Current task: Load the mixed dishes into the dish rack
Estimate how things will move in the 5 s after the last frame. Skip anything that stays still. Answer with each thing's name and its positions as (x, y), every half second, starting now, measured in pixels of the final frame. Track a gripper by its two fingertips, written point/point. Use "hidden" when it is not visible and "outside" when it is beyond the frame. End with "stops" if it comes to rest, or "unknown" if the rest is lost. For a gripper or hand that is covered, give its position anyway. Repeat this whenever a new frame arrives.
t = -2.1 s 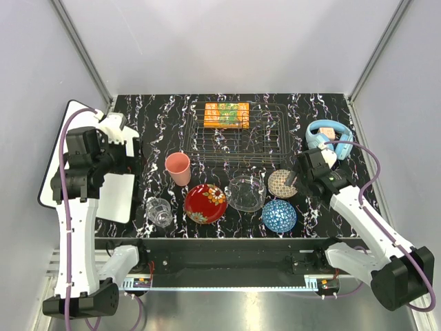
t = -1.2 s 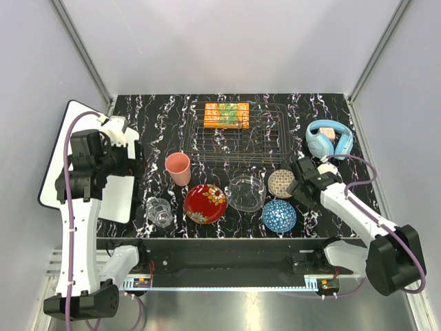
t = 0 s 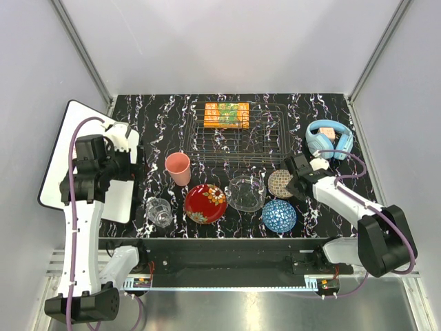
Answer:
brown patterned bowl: (282, 183) (283, 176) (295, 146) (290, 111) (277, 113) (272, 110) (275, 118) (272, 128) (270, 129) (270, 128) (272, 132)
robot's right gripper: (292, 190)/(297, 193) (297, 191)/(297, 191) (316, 153)/(316, 153) (307, 117)/(307, 117) (284, 113)/(284, 113) (279, 105)/(279, 105) (281, 114)/(281, 114) (275, 119)/(277, 117) (271, 121)/(278, 113) (266, 117)/(275, 106) (273, 124)/(281, 113)

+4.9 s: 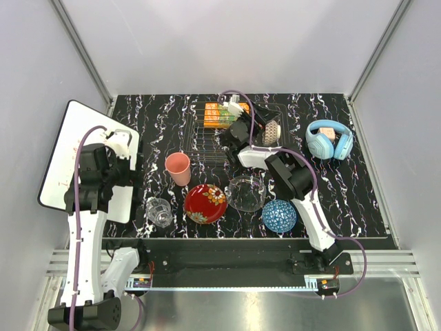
blue and red patterned bowl: (279, 216) (279, 216) (279, 216) (279, 216) (279, 216) (279, 216) (279, 216) (279, 216) (279, 216) (276, 214) (266, 177)
robot's left gripper: (116, 168)/(143, 172) (116, 168)/(142, 172) (119, 167)/(144, 172) (118, 157)/(143, 159) (111, 159)/(136, 160) (112, 160)/(137, 161) (112, 163)/(137, 163) (110, 158)/(136, 159) stops
robot's right gripper: (271, 122)/(279, 112) (270, 122)/(277, 112) (232, 106)/(244, 99) (315, 25)/(362, 43) (250, 74)/(277, 73) (276, 154)/(298, 161) (287, 207)/(307, 220) (286, 221)/(300, 230) (287, 225)/(294, 229) (291, 223)/(291, 223) (287, 169)/(287, 169)

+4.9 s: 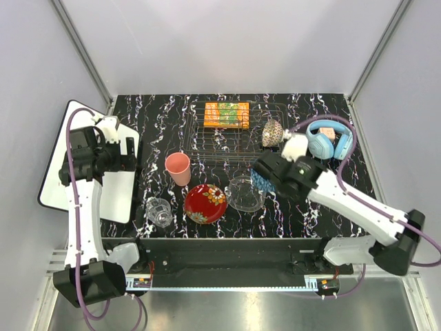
brown patterned bowl: (273, 133) hidden hidden hidden hidden (274, 126) hidden (274, 127) (274, 127) (271, 125) (269, 125)
blue and red patterned bowl: (266, 177) hidden hidden hidden hidden (271, 148) (272, 148) hidden hidden hidden hidden
robot's right gripper: (287, 176)/(287, 176) (296, 141)/(296, 141) (290, 139)/(290, 139) (290, 137)/(290, 137) (290, 141)/(290, 141) (279, 145)/(292, 142) (278, 144)/(292, 141) (284, 153)/(291, 152) (287, 149)/(287, 149) (277, 147)/(277, 147) (264, 150)/(279, 147)

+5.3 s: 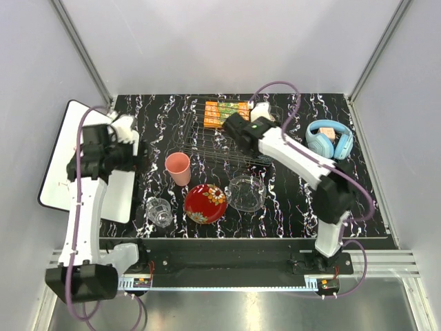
blue and red patterned bowl: (263, 148) (262, 148) (262, 148) (262, 148) (262, 148) (263, 148) (264, 148) (269, 145) (277, 142) (276, 139) (268, 141)
robot's left gripper: (125, 158)/(150, 162) (205, 135)/(223, 142) (251, 147)/(265, 142) (259, 144)/(268, 138) (264, 145)/(273, 139) (267, 149)/(270, 146) (271, 149)/(272, 149) (269, 151)/(270, 150) (278, 144)/(279, 144) (273, 140)/(274, 140) (264, 149)/(265, 149)
robot's right gripper: (264, 147)/(283, 146) (292, 140)/(314, 147) (307, 151)/(327, 161) (307, 149)/(327, 159) (310, 150)/(330, 161) (310, 152)/(330, 163) stops

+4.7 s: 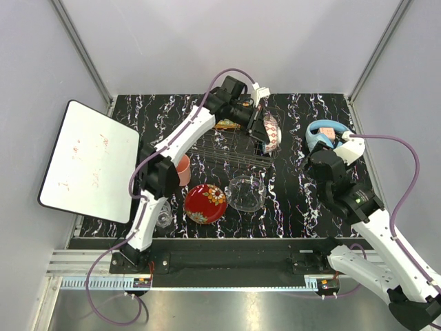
brown patterned bowl: (269, 126) (269, 128) (269, 130) (270, 129) (270, 129) (269, 129) (269, 129) (270, 130) (273, 131) (277, 132) (277, 132)
blue and red patterned bowl: (271, 137) (266, 143) (266, 148) (266, 150) (265, 150) (264, 150) (264, 150) (266, 151) (272, 153) (278, 154) (278, 154)
wire dish rack: (232, 132) (232, 133) (234, 134) (234, 134) (234, 134) (234, 134) (234, 134) (235, 136) (238, 139) (243, 143) (243, 143)
robot's left gripper: (269, 142)/(270, 142) (263, 150)/(263, 150) (266, 157)/(267, 157) (261, 158)/(265, 161) (253, 150)/(264, 160) (177, 107)/(195, 113) (166, 131)/(185, 135) (172, 148)/(190, 150) (187, 155)/(204, 159) (188, 146)/(205, 152) (161, 125)/(182, 130)
robot's right gripper: (310, 155)/(328, 165) (311, 156)/(329, 165) (311, 157)/(328, 167) (310, 158)/(327, 167) (304, 157)/(322, 166) (280, 157)/(298, 164) (277, 157)/(293, 164) (280, 156)/(295, 164) (286, 156)/(301, 164) (291, 159)/(307, 168) (276, 188)/(288, 196)

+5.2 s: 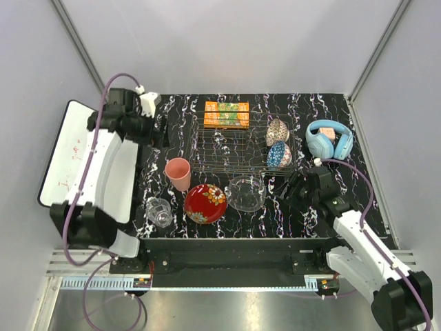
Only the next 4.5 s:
clear glass plate: (246, 193) (246, 193) (246, 193) (245, 193) (245, 185) (248, 156) (255, 107) (248, 112) (249, 123) (251, 129)
robot's left gripper: (148, 139)/(169, 144) (140, 164)/(162, 171) (138, 168)/(160, 175) (136, 170)/(159, 176) (133, 172)/(156, 178) (134, 170)/(158, 176) (144, 152)/(166, 155) (142, 161)/(164, 164) (138, 162)/(160, 163) (137, 160)/(158, 162)
robot's right gripper: (274, 193)/(285, 200) (260, 200)/(272, 206) (261, 193)/(270, 198) (259, 199)/(262, 200) (258, 201)/(258, 201) (269, 157)/(269, 157) (278, 101)/(278, 101) (256, 97)/(256, 97) (260, 107)/(260, 107) (259, 113)/(259, 112)

